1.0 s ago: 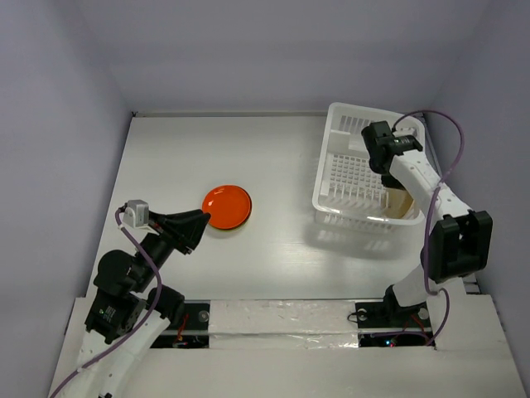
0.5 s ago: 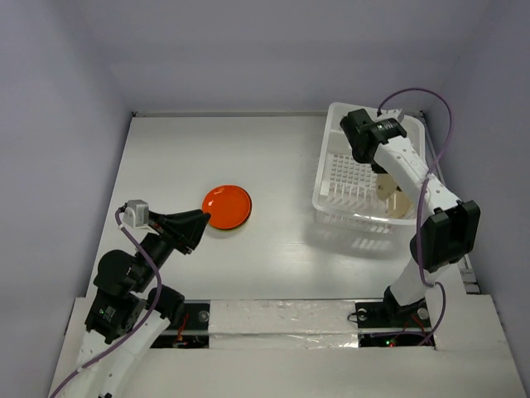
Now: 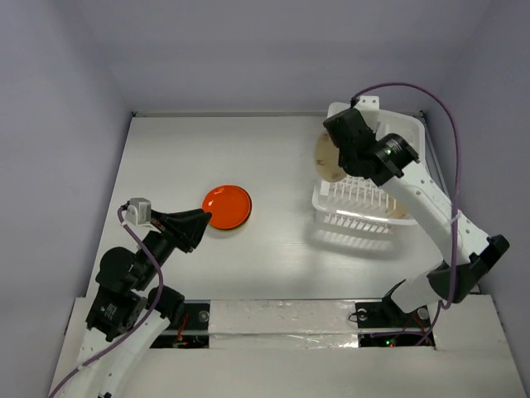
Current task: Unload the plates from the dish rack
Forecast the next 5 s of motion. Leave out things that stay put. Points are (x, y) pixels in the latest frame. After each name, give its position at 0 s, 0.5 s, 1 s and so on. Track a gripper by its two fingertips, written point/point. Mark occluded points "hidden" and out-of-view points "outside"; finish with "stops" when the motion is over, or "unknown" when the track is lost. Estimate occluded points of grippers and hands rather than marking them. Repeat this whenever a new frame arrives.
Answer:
cream plate with small floral marks: (331, 157) (234, 187) (222, 204) (226, 206) stops
cream plate with black patch: (402, 198) (402, 198) (402, 198) (402, 198) (402, 198) (402, 198) (403, 198) (404, 195) (395, 187) (347, 154) (242, 197)
left gripper: (203, 210)/(212, 214) (199, 208)/(209, 211) (199, 208)/(210, 211) (200, 208)/(210, 212) (198, 211)/(207, 215) (198, 212)/(208, 216) (198, 212)/(208, 216) (198, 212)/(208, 216) (198, 212)/(209, 216) (196, 209)/(213, 216) (191, 205)/(214, 209)
right gripper: (340, 163)/(344, 166) (253, 189)/(255, 186) (240, 204)/(238, 200) (303, 186)/(306, 179) (401, 187)/(411, 192) (398, 188)/(409, 193) (395, 188)/(406, 193) (395, 187)/(403, 190) (385, 181)/(392, 183) (360, 168)/(365, 164) (263, 200)/(262, 195)

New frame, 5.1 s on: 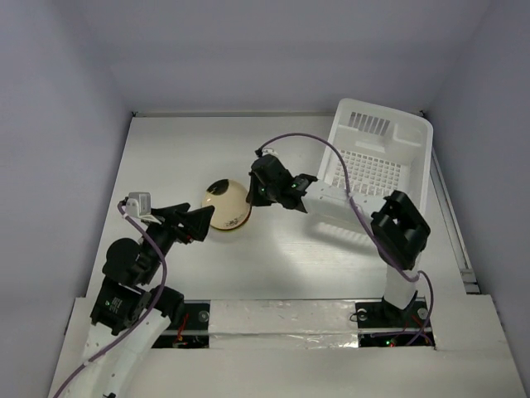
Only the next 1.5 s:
left gripper: (190, 204)/(214, 207) (189, 203)/(214, 205) (190, 202)/(216, 204) (169, 176)/(200, 180)
right gripper: (248, 205)/(247, 200) (249, 201)/(244, 194) (268, 200)/(262, 187) (414, 211)/(407, 171)

